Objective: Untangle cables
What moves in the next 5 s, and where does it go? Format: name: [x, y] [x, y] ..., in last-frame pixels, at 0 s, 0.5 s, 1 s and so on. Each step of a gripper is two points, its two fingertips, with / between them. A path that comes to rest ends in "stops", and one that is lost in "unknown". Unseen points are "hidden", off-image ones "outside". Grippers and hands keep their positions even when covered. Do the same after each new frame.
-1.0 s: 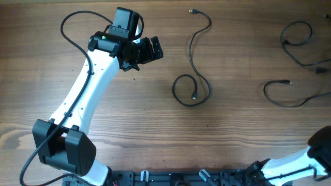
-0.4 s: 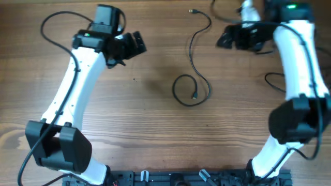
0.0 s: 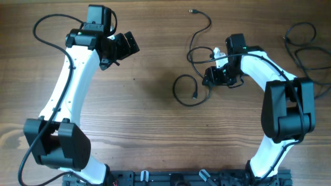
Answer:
black cable with silver plugs: [195, 70] [195, 66] [228, 52] [291, 49] [311, 80] [309, 100] [308, 107] stops
robot's left gripper: [114, 60]/[136, 48] [114, 61]/[136, 49] [114, 62]/[136, 50] [114, 62]/[136, 50] [114, 62]/[136, 50] [114, 62]/[136, 50] [114, 62]/[136, 50] [114, 62]/[136, 50] [114, 62]/[136, 50] [114, 62]/[136, 50] [97, 28]/[127, 25]
robot's right gripper: [204, 84]/[215, 84] [200, 75]/[204, 74] [207, 54]/[207, 54] outside outside [305, 25]/[327, 37] [257, 55]/[282, 52] [235, 90]/[269, 74] [222, 103]/[249, 92] stops

